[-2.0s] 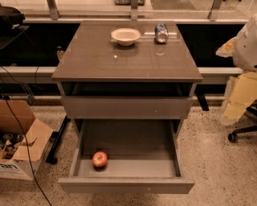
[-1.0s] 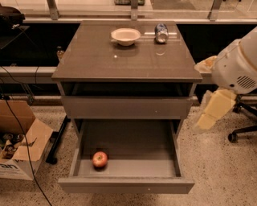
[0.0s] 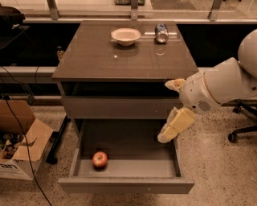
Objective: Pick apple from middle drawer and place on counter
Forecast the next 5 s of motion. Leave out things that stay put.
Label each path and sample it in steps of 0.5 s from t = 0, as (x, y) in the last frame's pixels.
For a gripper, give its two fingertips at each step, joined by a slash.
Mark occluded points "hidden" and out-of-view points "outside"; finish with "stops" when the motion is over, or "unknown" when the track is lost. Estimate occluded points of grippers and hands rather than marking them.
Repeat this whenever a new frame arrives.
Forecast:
robot gripper: (160, 140)/(165, 84) (147, 140)/(158, 90) (130, 142)/(145, 99) (124, 144)/(140, 106) (124, 146)/(140, 107) (119, 152)/(135, 114) (114, 158)/(129, 122) (109, 163)/(124, 129) (106, 168)/(120, 136) (101, 169)/(116, 140) (95, 170)/(112, 143)

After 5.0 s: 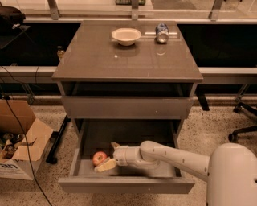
red apple: (100, 159) (99, 160) (96, 163) (100, 163) (108, 159) (116, 156) (124, 152) (133, 140) (129, 126) (113, 124) (101, 129)
robot gripper: (95, 170)/(112, 143) (90, 171)/(104, 148) (88, 168)/(96, 154) (93, 164)/(99, 152) (103, 154)/(108, 146) (111, 148)/(115, 142) (119, 141)/(120, 139) (119, 142)/(119, 139) (118, 142)/(119, 140) (117, 142)/(119, 139) (111, 148)/(122, 134)

